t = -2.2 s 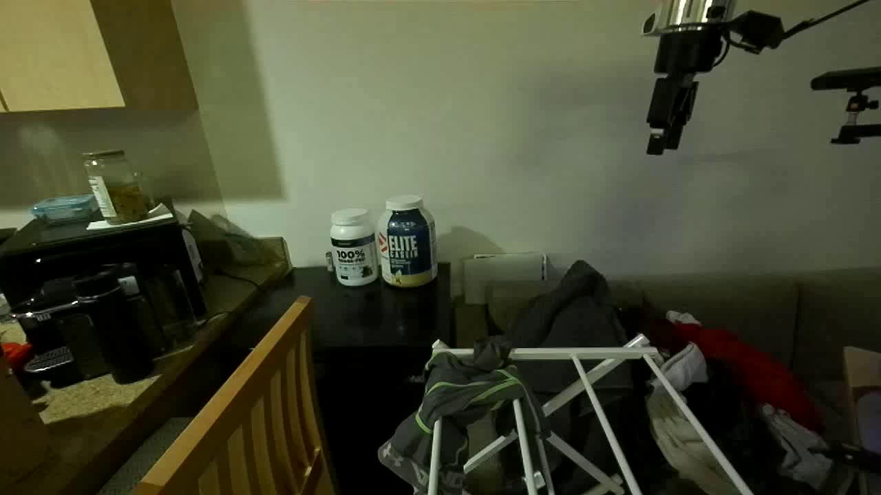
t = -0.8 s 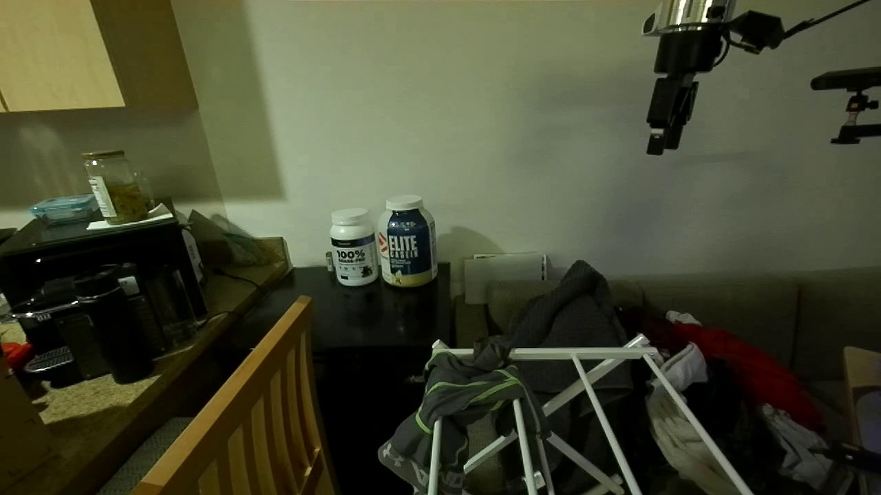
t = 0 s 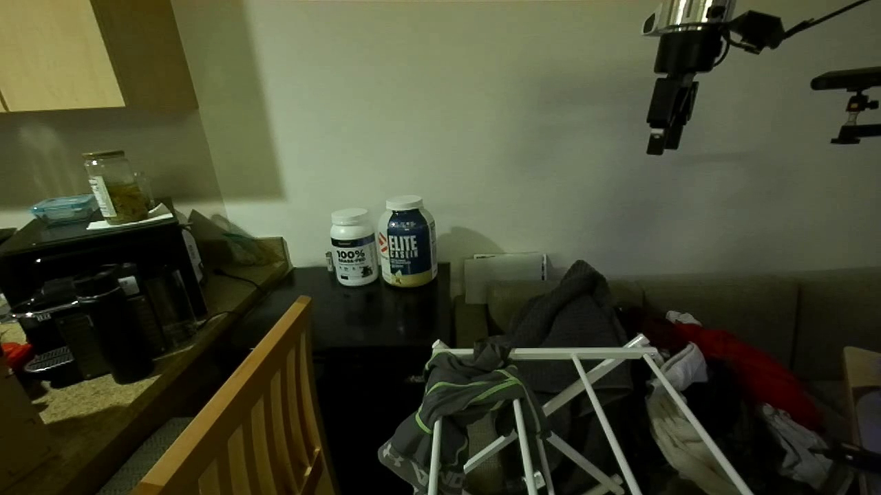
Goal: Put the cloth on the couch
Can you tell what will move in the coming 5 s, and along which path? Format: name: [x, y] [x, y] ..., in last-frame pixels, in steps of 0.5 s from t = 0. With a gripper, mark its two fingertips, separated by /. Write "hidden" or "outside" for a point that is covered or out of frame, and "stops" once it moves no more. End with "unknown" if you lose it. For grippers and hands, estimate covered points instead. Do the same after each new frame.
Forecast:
gripper: [670, 149]/[655, 155] [670, 149]/[655, 155] [666, 155]/[651, 162] [639, 188]/[631, 201] [612, 222]/[608, 240] [586, 252]/[577, 273] [559, 259]/[541, 281] [543, 298]/[521, 327] [514, 327]/[489, 358] [499, 332]/[468, 359] [512, 341]/[477, 369]

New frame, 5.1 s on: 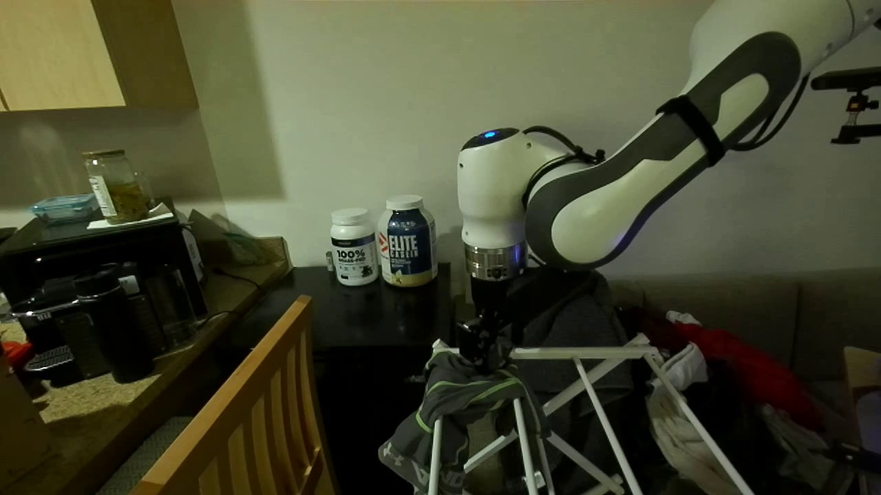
gray cloth with green stripes: [461, 406] [460, 406] [460, 405] [462, 400] [469, 370] [478, 348] [508, 321] [536, 299] [554, 283] [561, 274] [569, 264]
gripper: [517, 344]/[483, 370] [513, 348]/[496, 361] [502, 353]/[500, 355] [494, 320]/[492, 321] [507, 259]/[505, 260] [524, 237]/[522, 238] [547, 215]/[545, 216] [567, 195]/[565, 196] [574, 184]/[572, 185] [588, 179]/[586, 180] [602, 165]/[600, 165]

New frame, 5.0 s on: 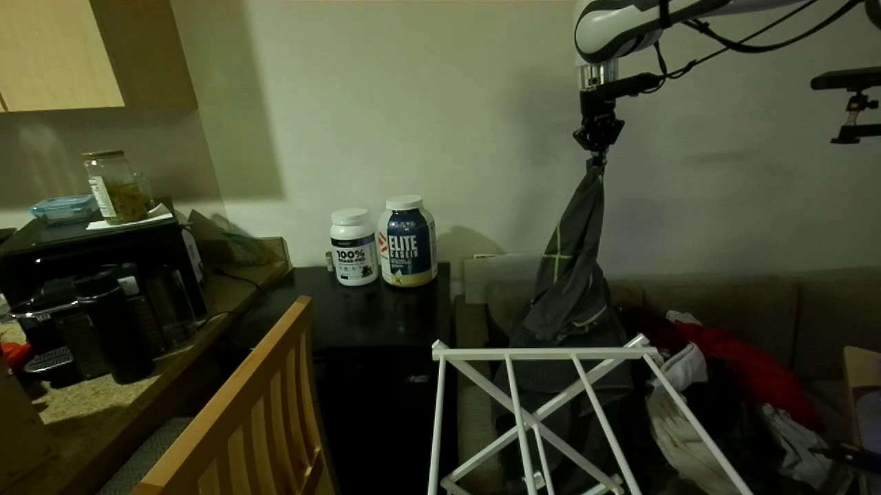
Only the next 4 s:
gray cloth with green stripes: [569, 264] [580, 248] [582, 258] [578, 282] [575, 293] stops
gripper: [602, 165]/[600, 165] [609, 153]/[608, 154] [609, 154]/[605, 155] [586, 166]/[570, 172] [570, 181]/[549, 194] [599, 199]/[594, 218] [650, 219]/[671, 247] [694, 249]/[747, 291] [733, 280]/[820, 337]

